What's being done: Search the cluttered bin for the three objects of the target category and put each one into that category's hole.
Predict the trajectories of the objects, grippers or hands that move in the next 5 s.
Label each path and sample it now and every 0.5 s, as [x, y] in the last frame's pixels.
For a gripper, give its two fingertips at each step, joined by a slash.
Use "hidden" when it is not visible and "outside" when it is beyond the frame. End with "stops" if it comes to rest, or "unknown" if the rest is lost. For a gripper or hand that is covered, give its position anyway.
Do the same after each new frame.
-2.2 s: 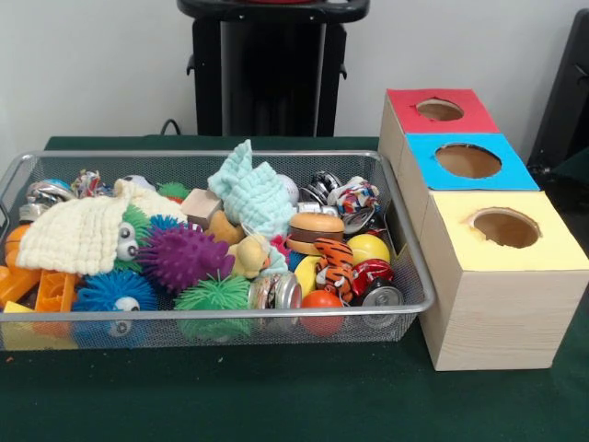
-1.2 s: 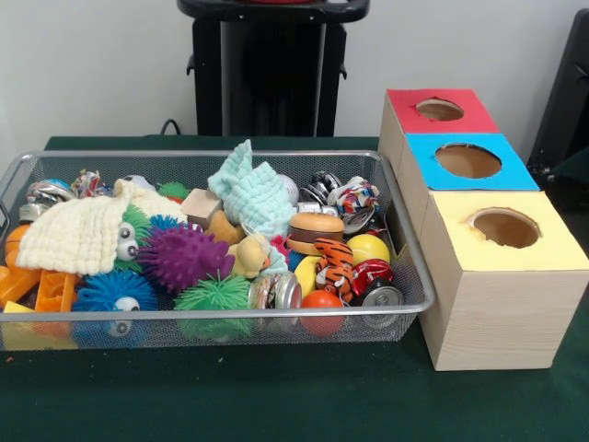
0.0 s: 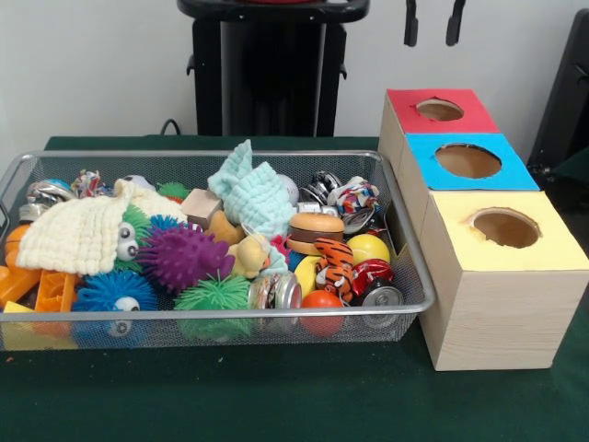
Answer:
gripper: [444, 44]/[414, 45] [442, 49]/[413, 50] [416, 64]/[386, 65] [401, 80]/[371, 81] [389, 85]/[358, 85] [368, 90]/[334, 89] [320, 120]/[287, 119] [286, 147]/[252, 146] [289, 163]/[256, 163] [342, 191]/[311, 193] [356, 223]/[325, 226]

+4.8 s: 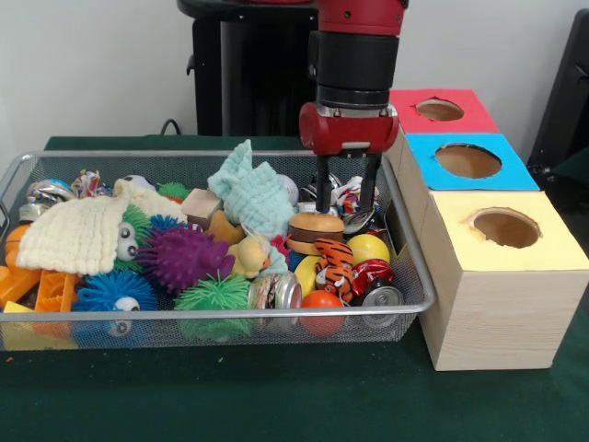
orange striped plush tiger: [335, 269] [335, 269] [335, 269] [335, 269] [337, 269] [326, 266] [316, 265] stops
gripper: [359, 208]/[328, 211] [344, 233]/[313, 235] [328, 242]/[296, 243] [336, 260]/[305, 261] [355, 272]/[324, 274] [341, 280]/[310, 282] [325, 285]/[293, 286] [331, 280]/[299, 282] [324, 278]/[292, 279] [321, 278]/[300, 279] [315, 278]/[315, 278]

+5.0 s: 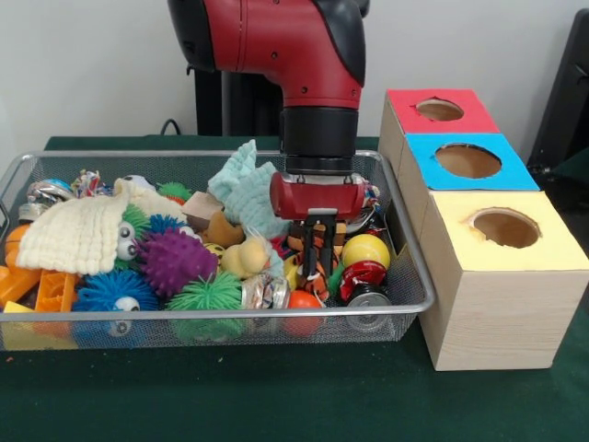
orange striped plush tiger: [315, 266] [327, 208] [333, 168] [365, 155] [394, 124] [407, 90] [432, 82] [439, 86] [439, 96] stops
gripper: [317, 273]/[317, 273] [325, 204]/[325, 204] [334, 177]/[334, 177] [377, 159]/[376, 159] [394, 124]/[394, 124] [416, 89]/[415, 89] [440, 83]/[440, 83] [438, 93]/[438, 93] [439, 105]/[439, 105] stops

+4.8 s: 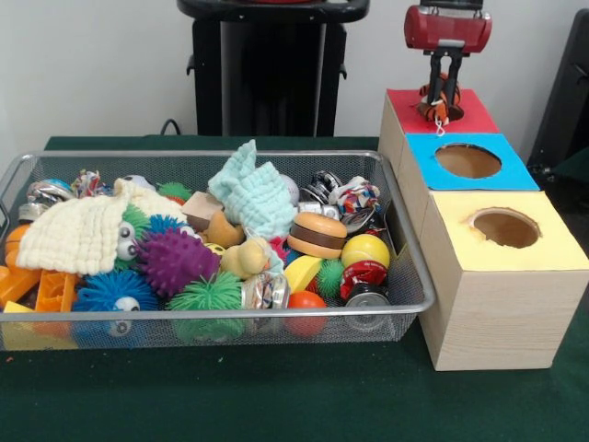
gripper: [439, 104]/[439, 104] [441, 103]/[440, 103] [441, 103]/[440, 103] [441, 103]/[440, 103] [439, 103]/[439, 103] [439, 104]/[439, 104] [438, 105]/[438, 105] [449, 108]/[420, 106] [443, 111]/[415, 109] [456, 85]/[425, 83] [470, 69]/[439, 67]

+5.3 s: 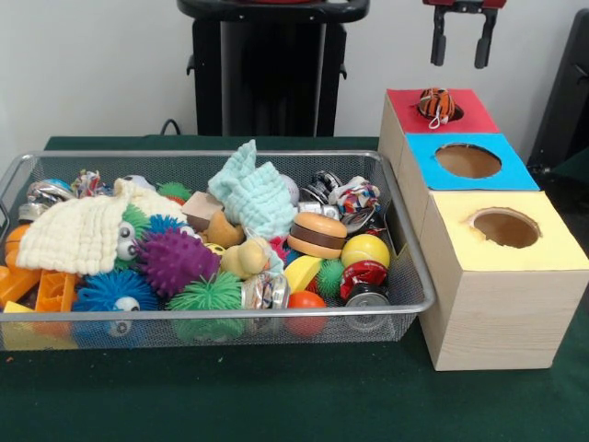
gripper: [472, 66]/[441, 64] [448, 95]/[416, 92] [443, 120]/[411, 117] [450, 125]/[420, 123] [450, 123]/[420, 121] [442, 115]/[413, 113] [451, 112]/[423, 110] [458, 111]/[430, 109] stops

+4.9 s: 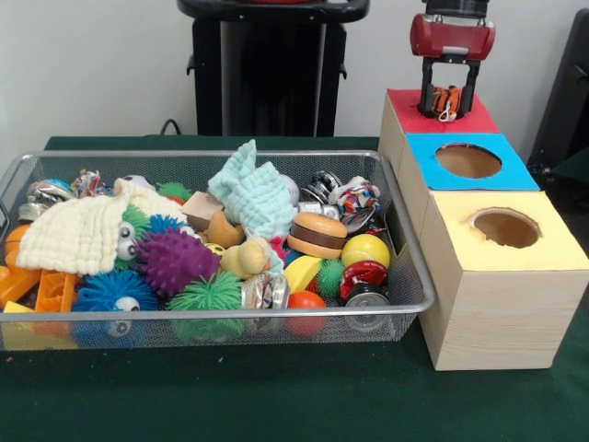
gripper: [458, 111]/[430, 109] [457, 109]/[429, 107] [462, 85]/[433, 83] [462, 78]/[432, 76] [453, 78]/[442, 77] [445, 78]/[445, 78] [422, 95]/[422, 95] [421, 109]/[421, 109] [436, 107]/[436, 107] [459, 103]/[459, 103] [460, 103]/[460, 103]

